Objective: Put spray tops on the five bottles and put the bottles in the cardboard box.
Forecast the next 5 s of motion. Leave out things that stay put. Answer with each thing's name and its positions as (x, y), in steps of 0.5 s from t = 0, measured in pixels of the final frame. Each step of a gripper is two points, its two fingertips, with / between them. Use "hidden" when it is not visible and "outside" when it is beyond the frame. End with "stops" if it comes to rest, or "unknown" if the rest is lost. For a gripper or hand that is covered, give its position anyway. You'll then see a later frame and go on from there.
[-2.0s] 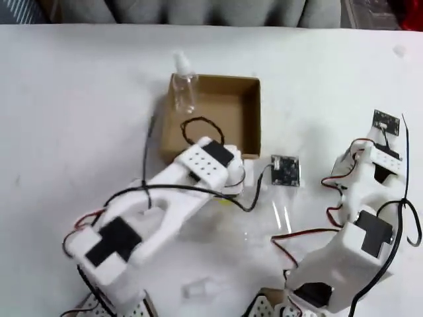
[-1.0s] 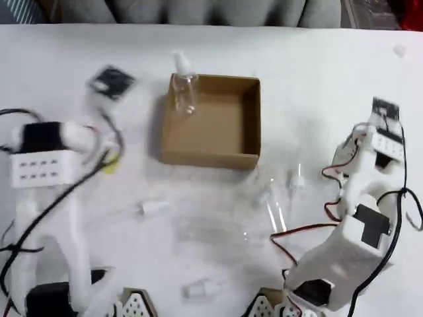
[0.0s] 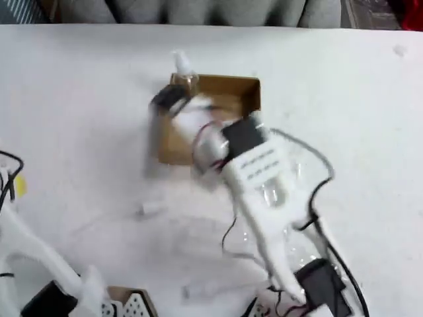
clear plastic bottle: (9, 201) (2, 211) (3, 215) (3, 215) (17, 208) (49, 194) (95, 195) (101, 195) stops
white spray top with tube: (141, 211) (141, 211) (141, 211) (141, 211) (177, 197) (254, 176) (347, 206) (360, 200) (367, 194) (369, 189) (369, 189)
left gripper: (0, 188)/(20, 184) (0, 195)/(5, 190) (0, 202)/(9, 198) (0, 203)/(10, 199) (10, 195)/(28, 192) (34, 179)/(63, 178) (82, 182)/(110, 182) (88, 181)/(116, 182) (90, 183)/(118, 185) (90, 187)/(118, 189) (91, 187)/(118, 189)
right gripper: (202, 162)/(210, 155) (159, 228)/(160, 208) (155, 223)/(157, 201) (154, 217)/(155, 202) (191, 203)/(193, 190) (266, 187)/(272, 174) (360, 216)/(367, 203) (374, 208)/(381, 196) (380, 196)/(389, 193) (380, 184)/(394, 193) (381, 182)/(397, 195)

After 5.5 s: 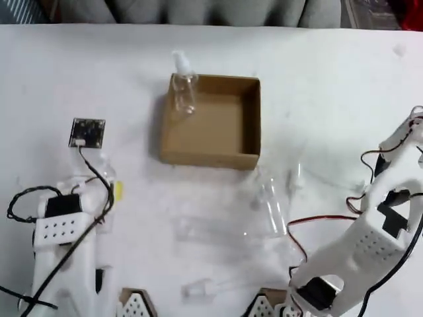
clear plastic bottle: (104, 194) (104, 194) (104, 194) (102, 192) (100, 189) (94, 177) (106, 171) (130, 166) (146, 166) (151, 167) (154, 165)
white spray top with tube: (369, 189) (369, 189) (369, 189) hidden hidden hidden (291, 157) (266, 110) (251, 100) (229, 80) (193, 57)
left gripper: (91, 187)/(119, 188) (91, 187)/(119, 188) (91, 187)/(119, 188) (89, 183)/(117, 184) (87, 178)/(116, 180) (81, 158)/(111, 160) (94, 152)/(132, 158) (121, 146)/(157, 151) (138, 146)/(172, 152) (143, 150)/(175, 156) (144, 149)/(177, 155)
right gripper: (381, 180)/(399, 197) (379, 181)/(394, 195) (378, 184)/(390, 194) (382, 168)/(394, 177) (387, 149)/(399, 157) (354, 122)/(368, 128) (298, 139)/(314, 139) (259, 87)/(283, 85) (240, 78)/(268, 72) (219, 57)/(246, 52) (181, 33)/(208, 28)

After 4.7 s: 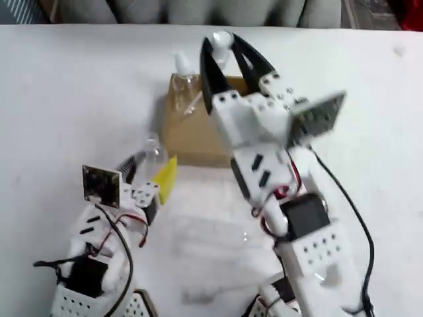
clear plastic bottle: (152, 166) (155, 165) (155, 164) (155, 164) (155, 164) (155, 164) (155, 164) (155, 164) (155, 164) (155, 164) (139, 157)
white spray top with tube: (215, 63) (179, 53) (160, 61) (162, 63) (165, 64) (158, 78) (156, 104) (155, 125) (159, 127) (161, 130) (140, 124)
left gripper: (144, 151)/(176, 157) (145, 147)/(179, 154) (145, 146)/(179, 152) (145, 145)/(179, 152) (145, 145)/(179, 152) (145, 145)/(179, 152) (145, 145)/(179, 152) (145, 145)/(179, 152) (145, 145)/(179, 152) (145, 145)/(179, 152) (129, 143)/(162, 145)
right gripper: (206, 38)/(232, 34) (165, 30)/(191, 24) (143, 39)/(169, 31) (145, 40)/(171, 32) (148, 40)/(173, 33) (142, 57)/(165, 50) (142, 88)/(163, 81) (143, 114)/(164, 106) (146, 119)/(176, 106) (166, 137)/(201, 122) (178, 168)/(190, 163)

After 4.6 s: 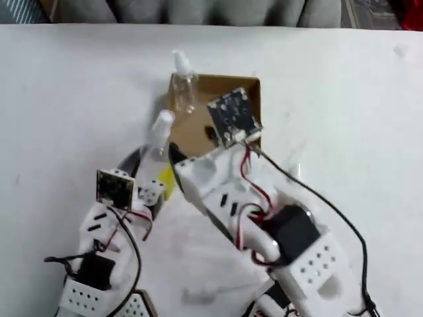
clear plastic bottle: (155, 164) (135, 156) (129, 149) (138, 145) (150, 162) (149, 176) (146, 175) (144, 172) (143, 161) (141, 150) (151, 134)
white spray top with tube: (161, 131) (135, 123) (128, 114) (137, 109) (150, 126) (149, 137) (146, 139) (140, 142) (132, 142) (124, 141) (137, 117)
left gripper: (145, 145)/(179, 152) (124, 143)/(158, 143) (119, 135)/(155, 134) (127, 134)/(161, 135) (139, 148)/(173, 153) (138, 157)/(174, 163) (135, 157)/(172, 163) (132, 156)/(170, 161) (125, 150)/(166, 152) (119, 145)/(162, 143) (130, 127)/(172, 126)
right gripper: (171, 142)/(207, 126) (179, 175)/(186, 172) (154, 199)/(160, 195) (138, 210)/(143, 205) (138, 212)/(142, 206) (137, 213)/(142, 207) (136, 207)/(140, 201) (142, 202)/(147, 197) (167, 191)/(172, 187) (192, 180)/(198, 176) (241, 149)/(248, 147)

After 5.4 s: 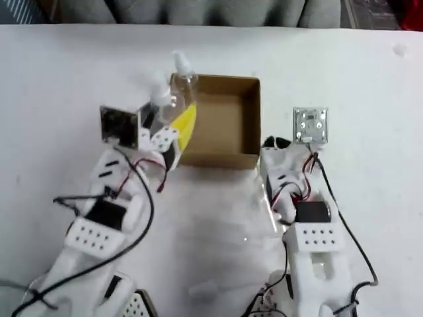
clear plastic bottle: (171, 114) (180, 108) (180, 110) (180, 111) (180, 110) (180, 110) (183, 109) (184, 109) stops
white spray top with tube: (162, 92) (174, 85) (177, 86) (177, 86) (177, 86) (177, 85) (183, 84) stops
left gripper: (155, 101)/(196, 103) (168, 95)/(201, 96) (168, 98)/(200, 101) (168, 99)/(199, 101) (167, 99)/(197, 101) (169, 97)/(199, 98) (171, 96)/(199, 101) (170, 97)/(205, 106) (170, 99)/(211, 112) (169, 101)/(217, 118) (156, 121)/(209, 140)
right gripper: (271, 137)/(278, 137) (272, 133)/(278, 134) (272, 133)/(278, 134) (272, 133)/(278, 134) (272, 133)/(278, 134) (272, 133)/(278, 134) (271, 133)/(278, 134) (271, 133)/(278, 134) (271, 133)/(278, 134) (272, 133)/(278, 134) (289, 144)/(296, 145)

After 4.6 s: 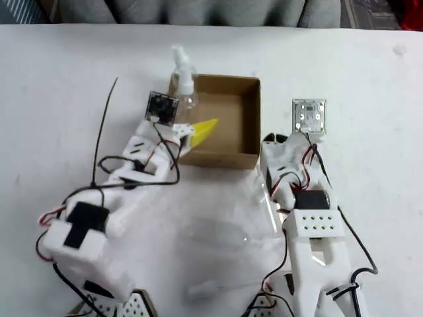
clear plastic bottle: (218, 233) (218, 233) (218, 233) (218, 233) (218, 233) (218, 233) (218, 233) (218, 233) (219, 235) (222, 240) (212, 222)
white spray top with tube: (210, 288) (210, 288) (210, 288) (210, 288) (210, 288) (210, 288) (210, 288) (210, 288) (209, 283) (207, 272) (206, 267)
left gripper: (169, 101)/(218, 120) (153, 126)/(207, 145) (138, 152)/(196, 171) (151, 172)/(195, 201) (183, 189)/(200, 233) (215, 206)/(206, 265) (223, 206)/(219, 255) (226, 213)/(222, 253) (231, 220)/(226, 258) (232, 227)/(226, 258) (216, 210)/(221, 235)
right gripper: (272, 133)/(278, 134) (293, 147)/(300, 148) (315, 161)/(322, 162) (327, 176)/(334, 178) (331, 192)/(338, 195) (336, 209)/(343, 211) stops

